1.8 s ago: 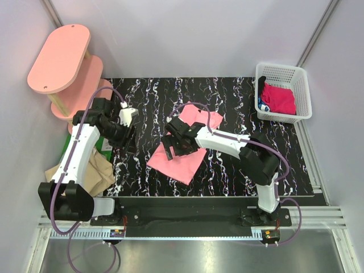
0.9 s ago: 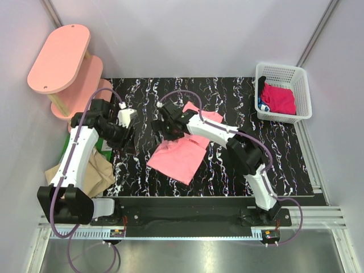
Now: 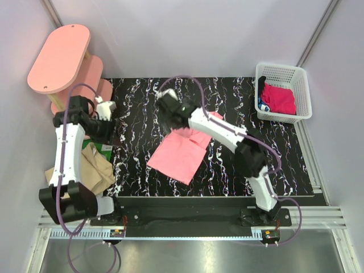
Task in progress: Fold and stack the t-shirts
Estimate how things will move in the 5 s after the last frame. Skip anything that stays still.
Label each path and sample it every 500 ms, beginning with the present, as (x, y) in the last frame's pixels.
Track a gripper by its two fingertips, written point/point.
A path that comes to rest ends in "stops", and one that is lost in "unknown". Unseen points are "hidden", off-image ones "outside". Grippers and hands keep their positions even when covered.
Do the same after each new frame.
pink t-shirt: (185, 144) (185, 144) (185, 144) (185, 144) (185, 144) (179, 153) (170, 166) (172, 161) (174, 156) (180, 150) (183, 147)
robot's left gripper: (111, 142)/(121, 144) (110, 140)/(121, 140) (111, 140)/(121, 140) (111, 139)/(121, 139) (111, 139)/(121, 139) (110, 138)/(121, 138) (110, 137)/(120, 137) (109, 136)/(120, 137) (109, 136)/(120, 137) (111, 138)/(122, 139) (119, 138)/(129, 141)
robot's right gripper: (171, 129)/(187, 120) (170, 176)/(180, 162) (168, 181)/(176, 167) (169, 176)/(175, 166) (174, 171)/(175, 169) (167, 177)/(167, 177) (148, 187)/(148, 187) (169, 151)/(169, 151) (180, 143)/(180, 143) (194, 136)/(210, 132) (184, 133)/(200, 135)

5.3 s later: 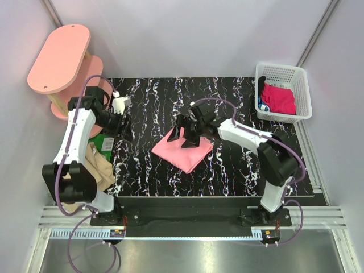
pink t-shirt: (183, 147) (184, 149) (188, 154) (189, 156) (187, 155) (183, 155) (181, 155) (179, 155) (156, 152) (136, 153) (114, 150)
robot's left gripper: (123, 139)/(133, 141) (133, 138)/(144, 139) (150, 135)/(161, 135) (163, 135)/(172, 135) (167, 136)/(176, 135) (172, 141)/(181, 140) (176, 148)/(176, 148) (170, 148)/(170, 148) (152, 149)/(152, 149) (130, 143)/(130, 143) (114, 141)/(114, 141)
robot's right gripper: (169, 141)/(182, 146) (176, 145)/(186, 153) (183, 154)/(195, 161) (198, 149)/(211, 157) (198, 149)/(210, 157) (194, 143)/(205, 151) (193, 142)/(204, 150) (198, 138)/(210, 145) (205, 136)/(217, 142) (208, 138)/(221, 144) (209, 137)/(222, 144)

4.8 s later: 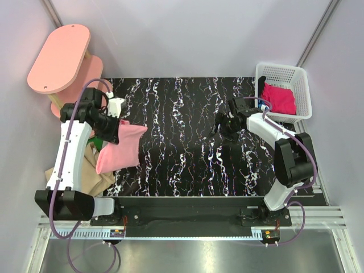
pink t-shirt: (121, 148) (105, 152) (94, 158) (88, 164) (78, 170) (74, 172) stops
robot's left gripper: (118, 142)/(118, 142) (103, 147)/(103, 147) (83, 157)/(83, 157) (71, 171)/(71, 171) (58, 178)/(59, 178) (42, 187)/(60, 181) (52, 156)/(72, 159) (83, 160)/(95, 161) (76, 159)/(88, 157) (68, 160)/(82, 158) (56, 136)/(76, 138)
robot's right gripper: (209, 137)/(222, 144) (209, 138)/(222, 144) (210, 140)/(223, 146) (210, 140)/(223, 146) (210, 140)/(223, 146) (210, 140)/(222, 146) (209, 139)/(222, 146) (209, 139)/(222, 145) (209, 140)/(222, 146) (206, 139)/(218, 145) (132, 138)/(143, 142)

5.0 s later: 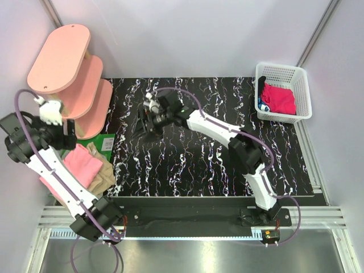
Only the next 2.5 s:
pink t-shirt: (72, 173) (70, 174) (70, 174) (76, 174) (86, 174) (86, 170)
robot's left gripper: (56, 136)/(76, 138) (89, 176)/(103, 177) (92, 181)/(104, 183) (83, 162)/(95, 166) (103, 172)/(113, 176) (83, 98)/(103, 107)
robot's right gripper: (132, 139)/(143, 142) (147, 134)/(159, 140) (148, 131)/(160, 137) (150, 132)/(162, 138) (161, 125)/(173, 131) (176, 114)/(192, 116)

